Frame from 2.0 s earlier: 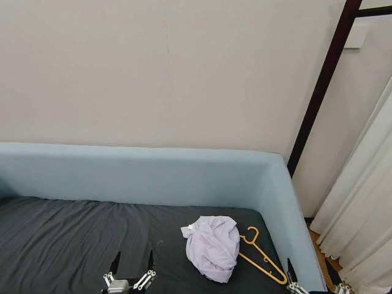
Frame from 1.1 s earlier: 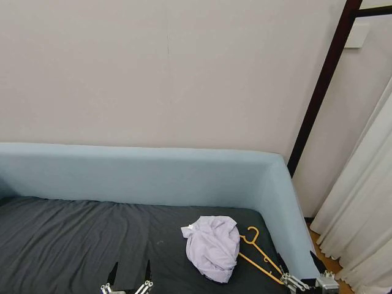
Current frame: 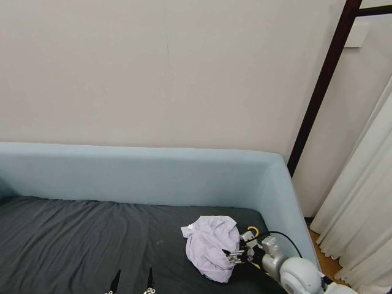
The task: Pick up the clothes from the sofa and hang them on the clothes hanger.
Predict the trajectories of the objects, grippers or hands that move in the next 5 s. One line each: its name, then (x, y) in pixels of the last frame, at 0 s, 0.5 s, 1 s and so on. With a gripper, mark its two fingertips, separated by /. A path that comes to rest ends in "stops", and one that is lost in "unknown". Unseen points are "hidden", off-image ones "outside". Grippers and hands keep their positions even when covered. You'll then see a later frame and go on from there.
lavender shirt: (213, 246) (213, 246) (213, 246) (211, 240) (208, 231) (205, 221) (190, 216) (174, 230) (168, 251) (175, 258) (181, 265)
robot's left gripper: (120, 272)/(149, 269) (119, 274)/(148, 271) (114, 272)/(143, 267) (114, 272)/(143, 268) (113, 273)/(142, 268) (112, 272)/(141, 267) (107, 271)/(136, 265) (91, 277)/(121, 267) (96, 282)/(126, 273) (104, 280)/(133, 273) (108, 279)/(136, 272)
robot's right gripper: (241, 237)/(225, 248) (221, 247)/(206, 259) (218, 251)/(211, 257) (215, 253)/(215, 253) (210, 231)/(210, 231) (210, 178)/(210, 178) (185, 130)/(185, 130) (144, 116)/(144, 116) (189, 207)/(189, 207) (218, 238)/(218, 238) (253, 235)/(248, 240)

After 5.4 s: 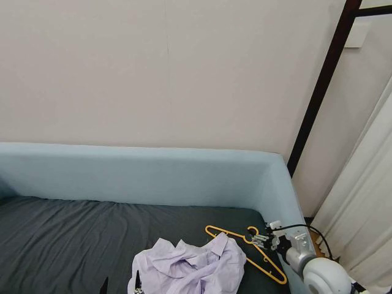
robot's left gripper: (108, 279)/(136, 272) (107, 284)/(135, 276) (107, 286)/(135, 278) (106, 287)/(134, 279) (106, 285)/(133, 277) (111, 277)/(138, 270) (134, 247)/(156, 251) (151, 243)/(170, 247) (171, 245)/(189, 248) (175, 245)/(189, 246) (181, 244)/(184, 244)
robot's right gripper: (266, 224)/(249, 230) (235, 240)/(215, 248) (226, 238)/(207, 246) (225, 243)/(210, 248) (221, 251)/(220, 252) (224, 251)/(224, 251) (229, 251)/(229, 251) (224, 247)/(224, 247) (231, 250)/(230, 250) (233, 250)/(233, 250) (234, 251)/(234, 251)

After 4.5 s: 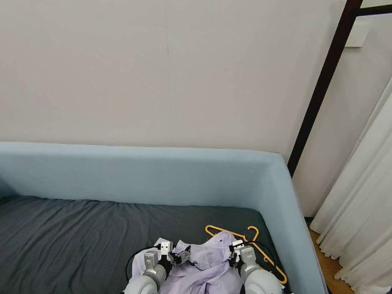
lavender shirt: (189, 270) (189, 270) (190, 269) (187, 249) (183, 225) (179, 202) (174, 180) (176, 180) (173, 205) (177, 222) (181, 239)
robot's left gripper: (175, 245)/(189, 246) (181, 244)/(184, 244) (183, 249)/(184, 249) (166, 216)/(166, 216) (161, 184)/(161, 184) (130, 125)/(130, 125) (104, 101)/(104, 101) (104, 108)/(104, 108) (110, 137)/(110, 137) (140, 202)/(140, 202) (147, 216)/(147, 216)
robot's right gripper: (233, 250)/(233, 250) (234, 251)/(234, 251) (238, 249)/(237, 249) (240, 225)/(240, 225) (240, 187)/(240, 187) (233, 127)/(233, 127) (229, 105)/(229, 105) (239, 122)/(238, 122) (230, 147)/(230, 147) (218, 219)/(218, 219) (216, 239)/(216, 240)

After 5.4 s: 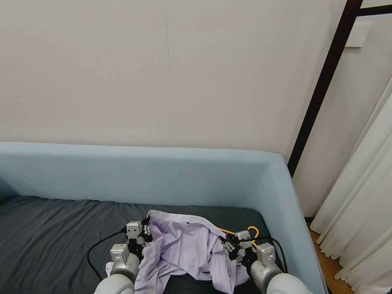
orange plastic hanger: (249, 250) (249, 250) (249, 250) (249, 250) (249, 249) (248, 246) (244, 232) (240, 217) (231, 228) (219, 238) (207, 239)
robot's left gripper: (148, 217)/(148, 217) (151, 228)/(151, 228) (154, 233)/(154, 233) (154, 234)/(154, 234) (154, 234)/(154, 234) (154, 234)/(154, 234) (155, 234)/(155, 234) (154, 233)/(154, 233) (150, 225)/(150, 225) (152, 224)/(152, 224) (161, 230)/(161, 230)
robot's right gripper: (229, 234)/(222, 236) (260, 236)/(243, 242) (264, 240)/(249, 247) (268, 248)/(255, 253) (262, 252)/(256, 254) (261, 251)/(260, 251) (264, 229)/(263, 229) (264, 218)/(263, 218) (250, 229)/(249, 230) (242, 240)/(242, 241) (227, 233)/(226, 234)

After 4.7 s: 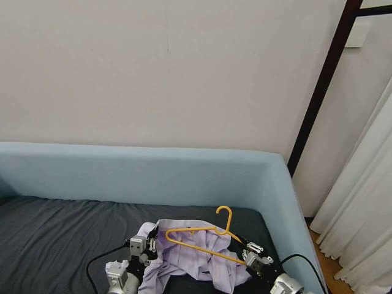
lavender shirt: (184, 256) (180, 256) (177, 255) (177, 255) (175, 254) (175, 252) (174, 251) stops
orange plastic hanger: (214, 239) (202, 238) (191, 237) (188, 235) (188, 233) (191, 230) (191, 226) (185, 220) (182, 214) (186, 215) (188, 216)
robot's left gripper: (156, 228)/(156, 228) (163, 230)/(163, 230) (171, 228)/(171, 228) (178, 230)/(178, 230) (183, 238)/(183, 238) (173, 248)/(178, 250) (157, 235)/(174, 244) (136, 195)/(154, 212) (131, 192)/(142, 213) (150, 198)/(154, 218) (158, 202)/(161, 220)
robot's right gripper: (238, 238)/(237, 239) (222, 234)/(221, 236) (207, 234)/(206, 235) (203, 229)/(202, 230) (201, 226)/(200, 227) (206, 224)/(205, 225) (208, 221)/(207, 222) (197, 211)/(196, 212) (198, 209)/(197, 210) (204, 209)/(203, 210) (203, 209)/(202, 210)

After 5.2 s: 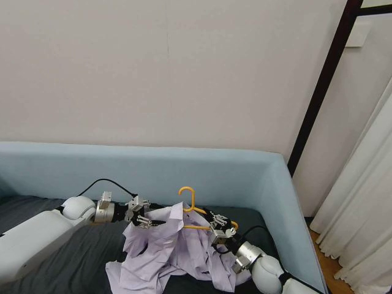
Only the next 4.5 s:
orange plastic hanger: (189, 216) (189, 218) (188, 219) (184, 215) (182, 220) (180, 223) (180, 224) (180, 223) (178, 222) (173, 231)
robot's left gripper: (161, 208)/(163, 221) (167, 219)/(167, 221) (167, 219)/(167, 220) (164, 222)/(164, 223) (160, 229)/(160, 230) (158, 232)/(158, 233) (158, 232)/(158, 233) (157, 232)/(157, 233) (156, 232)/(156, 233) (147, 238)/(147, 238)
robot's right gripper: (204, 210)/(204, 211) (205, 211)/(204, 212) (206, 213)/(205, 215) (225, 219)/(215, 228) (235, 250)/(217, 254) (225, 249)/(210, 249) (221, 246)/(211, 245) (215, 245)/(215, 245) (217, 242)/(217, 242) (225, 225)/(225, 225)

